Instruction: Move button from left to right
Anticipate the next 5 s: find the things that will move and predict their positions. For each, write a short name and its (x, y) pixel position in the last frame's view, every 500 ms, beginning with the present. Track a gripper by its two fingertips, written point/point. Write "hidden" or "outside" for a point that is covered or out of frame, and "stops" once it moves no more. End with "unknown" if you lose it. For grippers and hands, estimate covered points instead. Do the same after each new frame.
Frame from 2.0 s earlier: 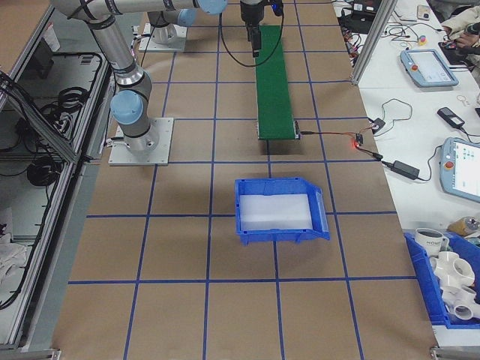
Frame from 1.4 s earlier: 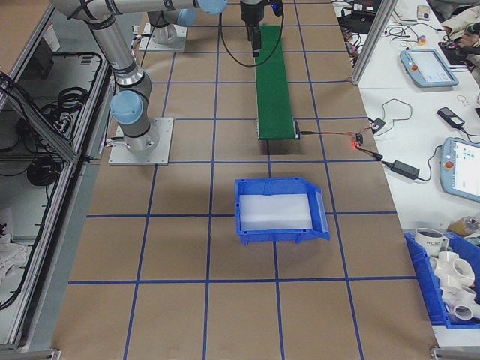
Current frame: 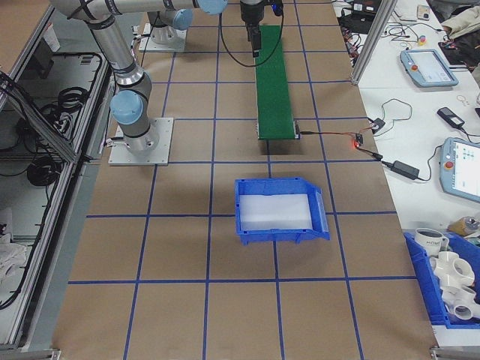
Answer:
white push button with green cap: hidden hidden hidden (267, 15) (267, 19) (266, 23) (267, 26) (269, 27) (269, 29) (270, 31) (270, 34)
right gripper: outside outside outside (268, 19)/(267, 14) (267, 23)/(267, 18) (266, 27)/(266, 23) stops

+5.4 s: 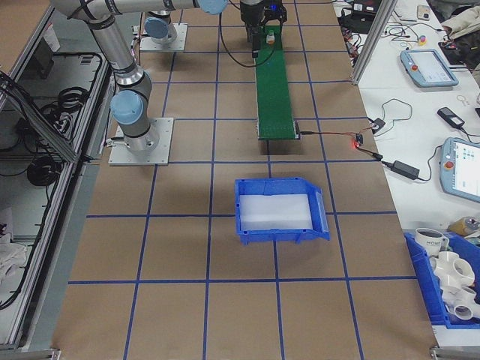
white push button with green cap: (271, 38) (271, 43) (272, 49) (272, 54) (273, 61) (273, 67) (274, 73) (275, 80) (276, 87) (276, 94) (277, 100)
left gripper: (255, 58)/(254, 52) (257, 57)/(256, 51) (260, 56)/(259, 50) (264, 58)/(262, 52) (272, 68)/(270, 62) (279, 75)/(277, 69) (284, 77)/(283, 71) (288, 80)/(286, 74) (286, 88)/(285, 82) (283, 99)/(282, 93) (280, 106)/(279, 100)

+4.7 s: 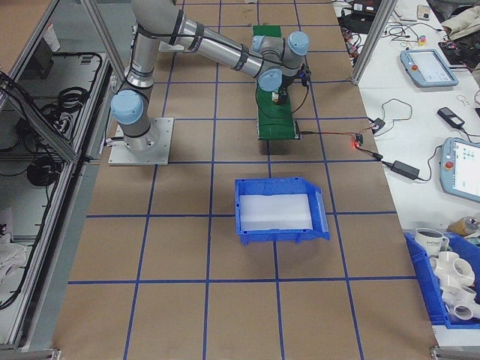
white push button with green cap: (277, 97) (277, 102) (278, 114) (279, 129) (280, 145) (279, 169) (278, 194) (276, 209) stops
left gripper: (281, 103)/(281, 97) (279, 107)/(279, 101) (280, 120)/(279, 114) (281, 135)/(281, 129) (283, 151)/(282, 145) (282, 175)/(281, 169) (281, 200)/(280, 194) (281, 217)/(280, 210) (281, 219)/(280, 210) (281, 221)/(280, 211) (283, 207)/(282, 197)

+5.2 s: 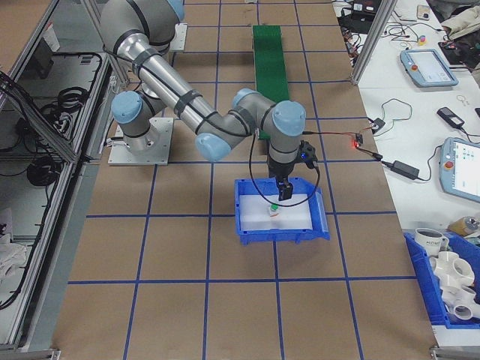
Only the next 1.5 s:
left gripper: (284, 200)/(283, 190) (279, 150)/(278, 142) (274, 101)/(273, 94) (269, 55)/(268, 49)

